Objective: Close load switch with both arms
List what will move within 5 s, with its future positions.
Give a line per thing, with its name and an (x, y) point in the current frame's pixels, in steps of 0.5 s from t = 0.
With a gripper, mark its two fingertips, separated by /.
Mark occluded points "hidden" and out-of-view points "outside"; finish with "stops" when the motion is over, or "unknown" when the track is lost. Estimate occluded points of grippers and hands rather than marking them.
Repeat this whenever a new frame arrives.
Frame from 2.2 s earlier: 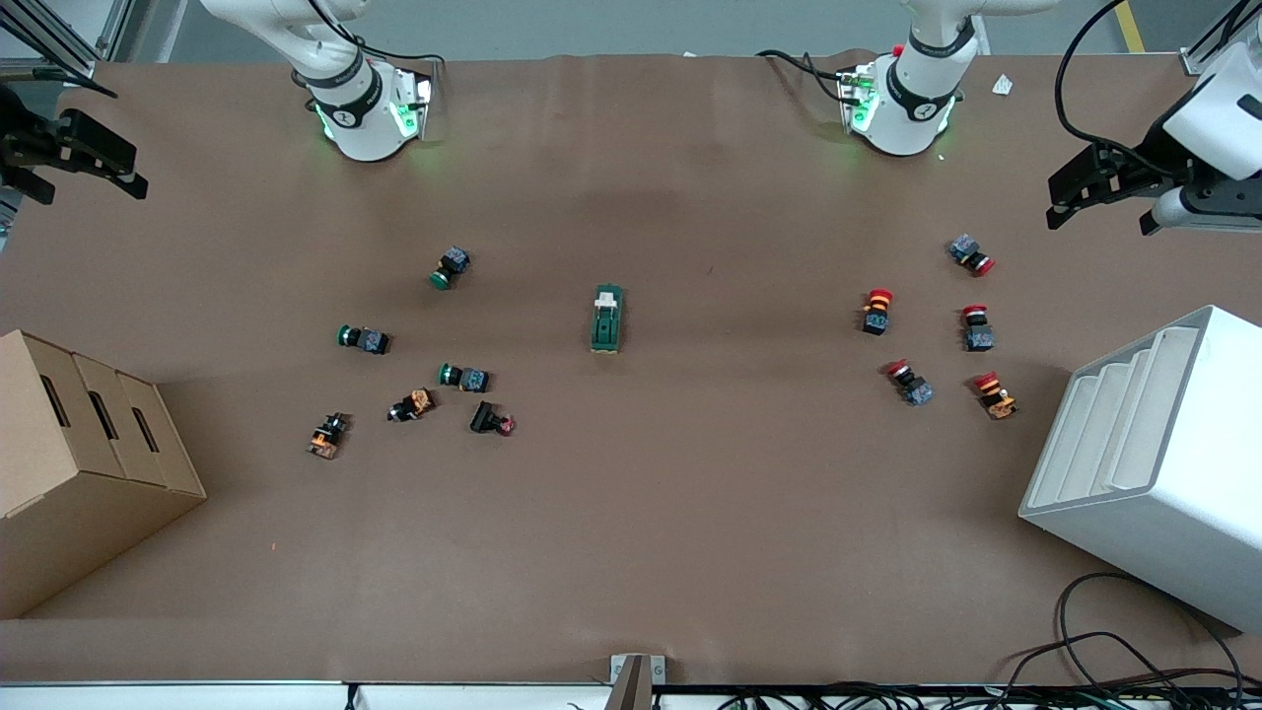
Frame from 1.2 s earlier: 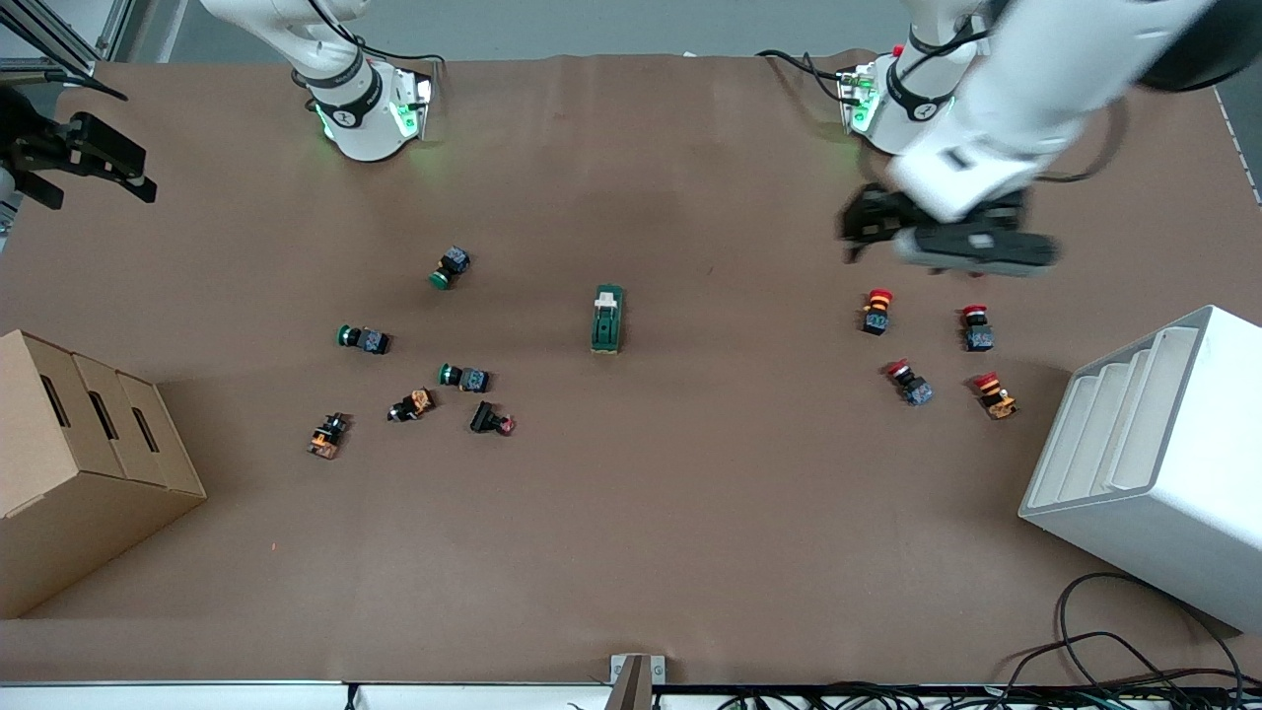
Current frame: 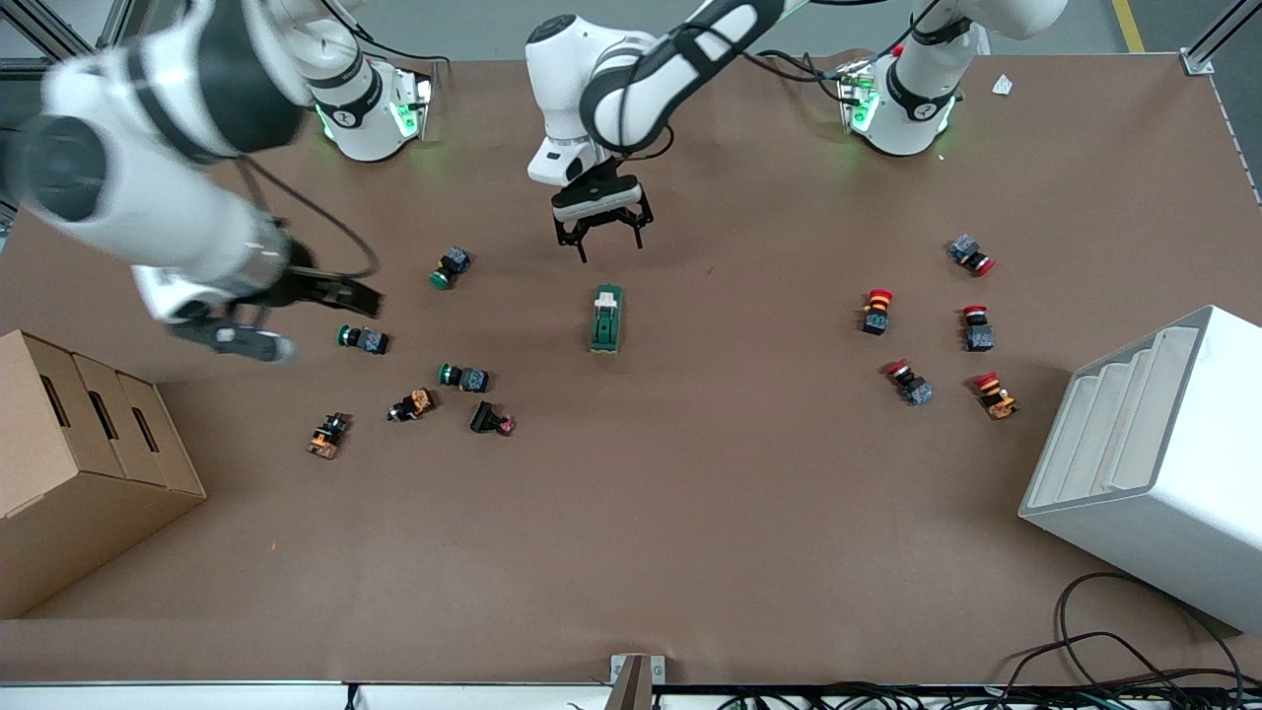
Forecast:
robot's left gripper: (586, 259)/(636, 246) (588, 274)/(635, 267) (597, 298)/(644, 296) (595, 298)/(643, 299) stops
robot's right gripper: (314, 294)/(377, 310) (454, 275)/(503, 311) (516, 274)/(552, 316) (573, 266)/(604, 306) (591, 287)/(620, 324) (596, 293)/(625, 329) (602, 295)/(630, 330) (601, 298)/(628, 335) (595, 326)/(620, 365) (599, 334)/(624, 373) (601, 344)/(625, 383)

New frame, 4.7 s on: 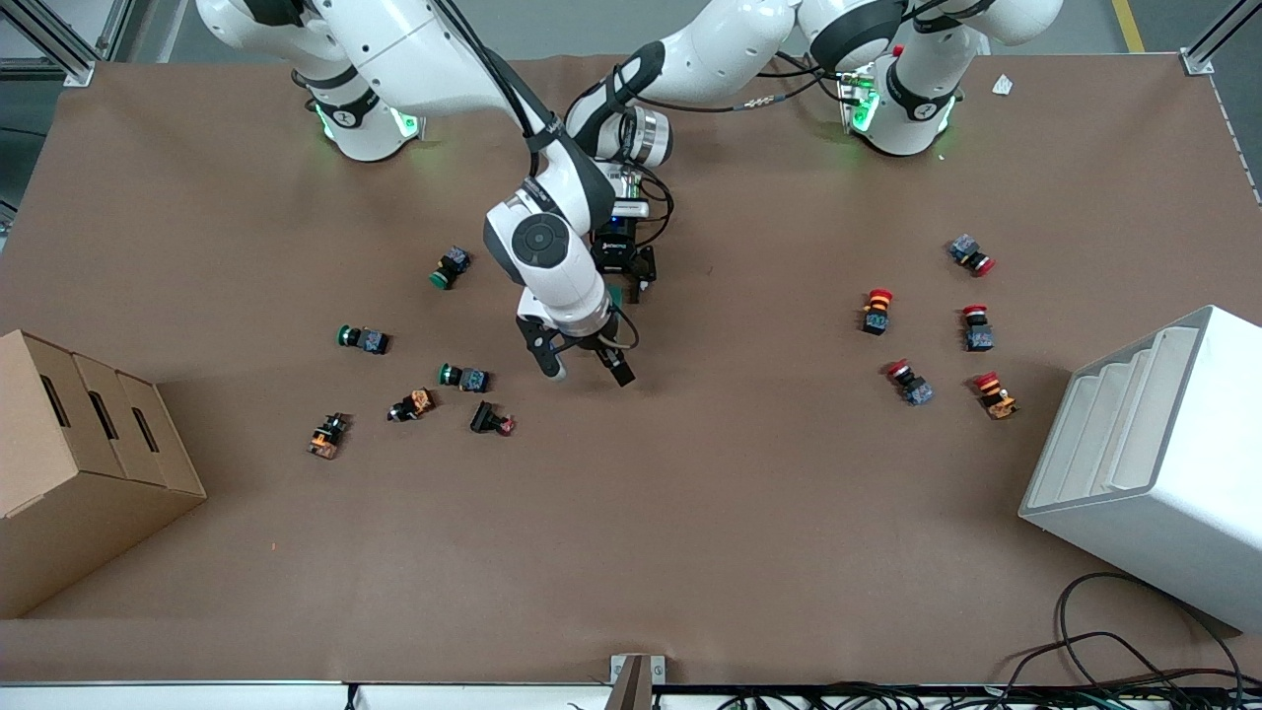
robot's left gripper: (588, 303)/(635, 305) (588, 303)/(635, 305) (587, 304)/(634, 305) (587, 306)/(635, 306) (578, 307)/(628, 300) (579, 326)/(635, 307) (670, 370)/(733, 346) (744, 382)/(814, 364) (785, 337)/(861, 329) (918, 286)/(1001, 282) (982, 252)/(1070, 257)
robot's right gripper: (600, 341)/(625, 379) (601, 346)/(625, 384) (596, 366)/(620, 405) (542, 397)/(574, 435) (395, 422)/(445, 445) (202, 402)/(269, 403) (106, 331)/(182, 330) (84, 292)/(164, 291) (61, 239)/(144, 240) (74, 241)/(153, 240) (44, 219)/(128, 219)

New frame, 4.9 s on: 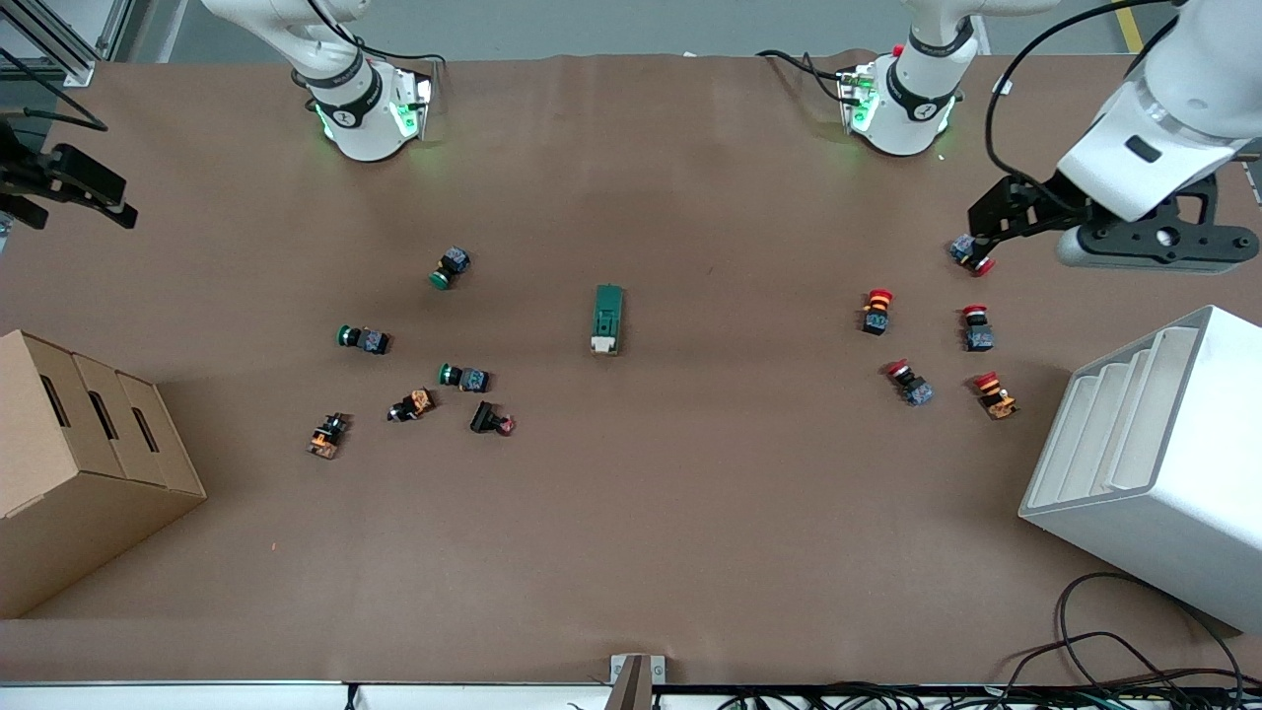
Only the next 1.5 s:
robot's left gripper: (976, 254)/(1062, 260) (982, 236)/(1068, 243) (1002, 213)/(1088, 220) (1040, 217)/(1126, 222)

